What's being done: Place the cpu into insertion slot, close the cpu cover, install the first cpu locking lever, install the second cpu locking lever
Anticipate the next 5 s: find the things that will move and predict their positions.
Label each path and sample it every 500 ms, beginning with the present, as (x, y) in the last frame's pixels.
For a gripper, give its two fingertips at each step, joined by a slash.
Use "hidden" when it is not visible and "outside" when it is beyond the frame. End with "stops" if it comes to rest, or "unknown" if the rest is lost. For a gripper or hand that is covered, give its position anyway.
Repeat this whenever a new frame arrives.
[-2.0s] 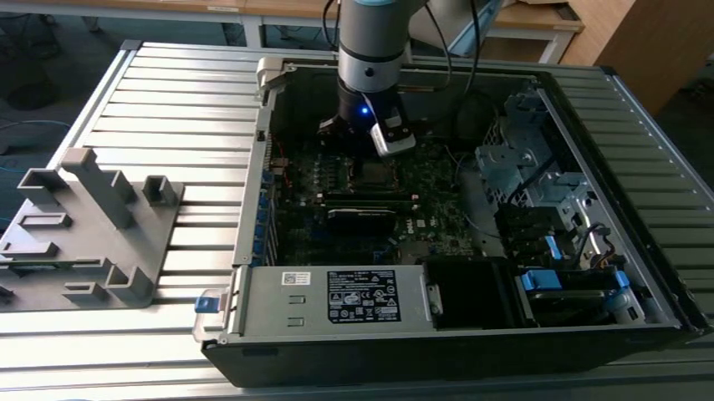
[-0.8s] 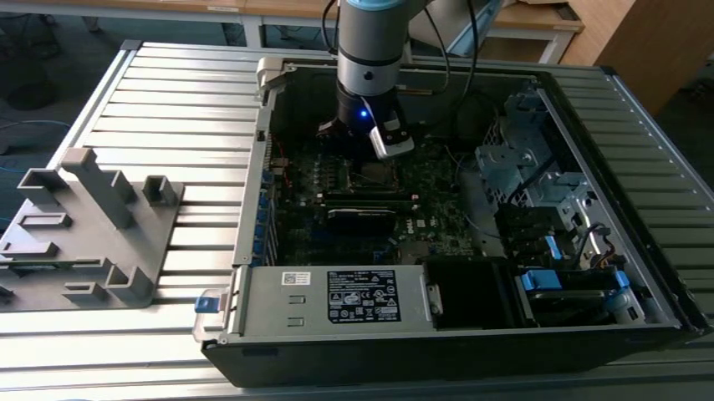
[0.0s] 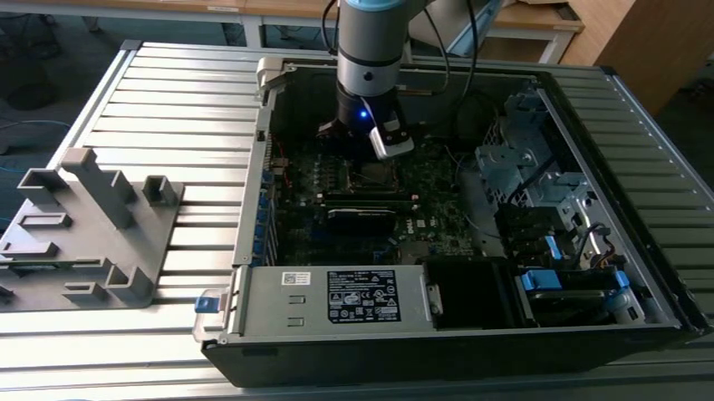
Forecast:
gripper: (359, 176)/(359, 176) (359, 176)/(359, 176) (359, 176)/(359, 176) (360, 175)/(359, 175) (360, 173)/(359, 173) (360, 170)/(360, 170) (360, 169)/(360, 169) (363, 168)/(363, 168) (372, 168)/(372, 168) (375, 168)/(375, 168) (378, 168)/(378, 168)

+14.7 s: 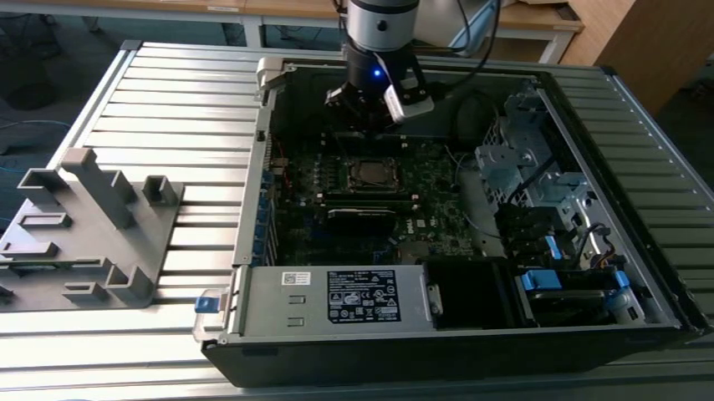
gripper: (370, 151)/(370, 151) (368, 151)/(368, 151) (368, 151)/(368, 151) (368, 150)/(368, 150) (365, 150)/(365, 150) (355, 150)/(355, 150) (347, 150)/(347, 150) (342, 151)/(341, 151) (338, 151)/(337, 151) stops

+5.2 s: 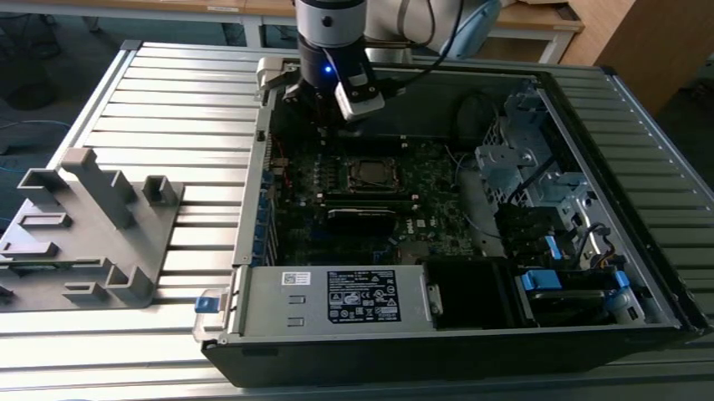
gripper: (336, 148)/(336, 148) (331, 149)/(331, 149) (331, 147)/(331, 147) (331, 144)/(330, 144) (328, 142)/(328, 142) (327, 139)/(326, 139) stops

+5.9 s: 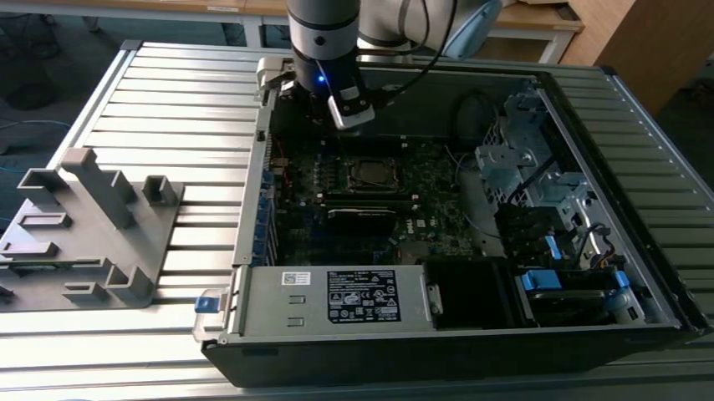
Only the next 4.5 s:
metal cpu locking lever: (340, 140) (345, 139) (351, 139) (363, 146) stops
gripper: (332, 136)/(331, 136) (337, 136)/(337, 136) (345, 136)/(344, 136) (351, 136)/(351, 136) (354, 136)/(354, 136) (355, 138)/(354, 138) (355, 141)/(354, 141) (356, 141)/(356, 141) stops

